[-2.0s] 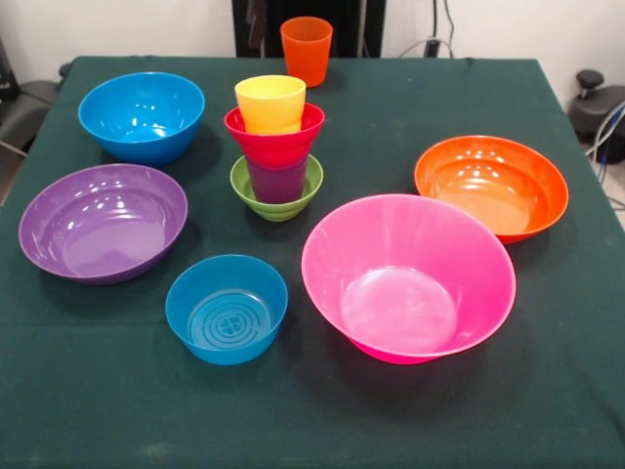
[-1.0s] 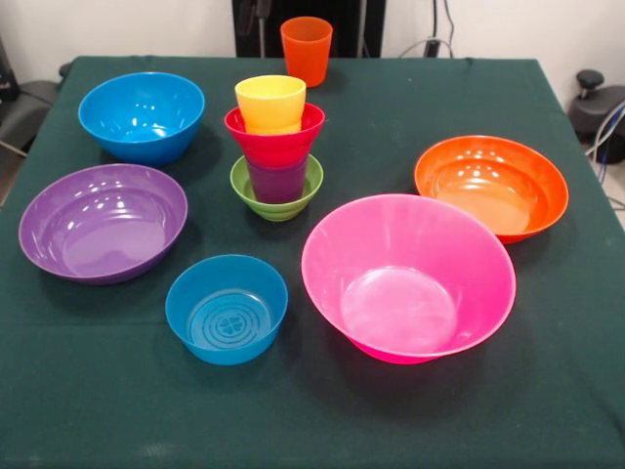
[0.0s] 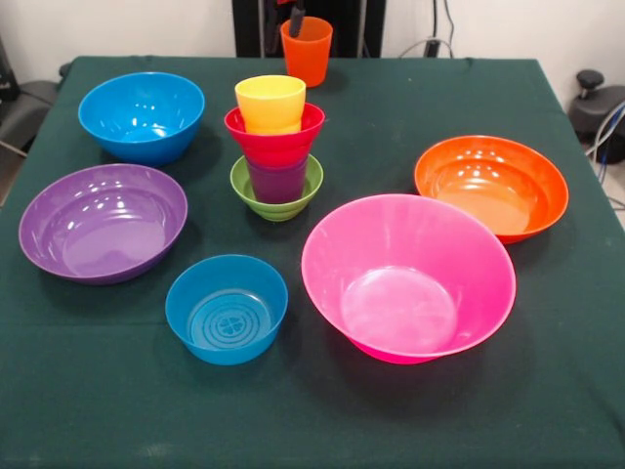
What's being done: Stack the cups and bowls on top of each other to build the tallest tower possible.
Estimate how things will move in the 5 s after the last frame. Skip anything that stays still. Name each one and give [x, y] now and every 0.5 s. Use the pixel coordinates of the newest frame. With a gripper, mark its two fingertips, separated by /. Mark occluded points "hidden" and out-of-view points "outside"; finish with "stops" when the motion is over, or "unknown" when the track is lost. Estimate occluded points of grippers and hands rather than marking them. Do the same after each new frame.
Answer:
black two-finger gripper: [271, 52]/[294, 35] [290, 61]/[312, 44] [305, 63]/[326, 45] [308, 55]/[326, 36] [309, 37]/[323, 19] [296, 42]/[305, 22] [295, 65]/[297, 44] [317, 82]/[315, 58] [319, 81]/[316, 57] [313, 78]/[310, 55] [306, 65]/[302, 44]

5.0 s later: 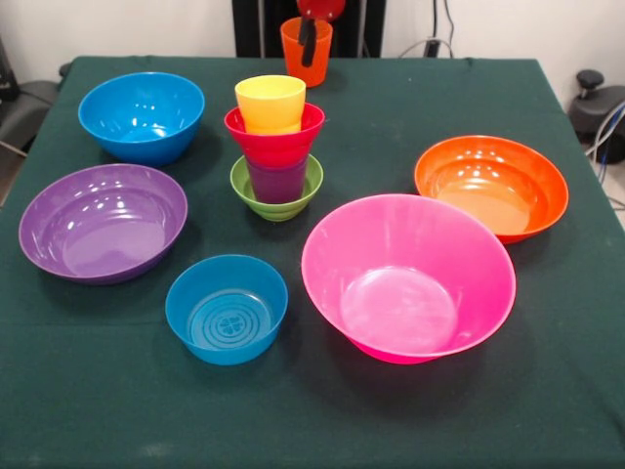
black two-finger gripper: [306, 65]/[302, 44] [322, 46]/[317, 23] [347, 57]/[338, 35] [350, 62]/[339, 41] [341, 33]/[331, 15] [342, 26]/[333, 9] [337, 32]/[327, 14] [319, 33]/[310, 14] [300, 22]/[293, 5] [300, 19]/[292, 3] [302, 28]/[294, 11]

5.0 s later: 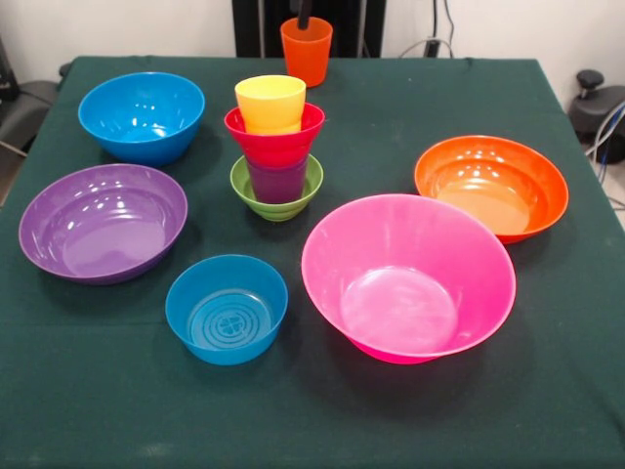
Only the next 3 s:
black two-finger gripper: [302, 28]/[294, 11] [295, 40]/[287, 21] [291, 56]/[282, 38] [309, 62]/[298, 44] [312, 51]/[301, 34] [302, 40]/[297, 23] [295, 39]/[292, 21]

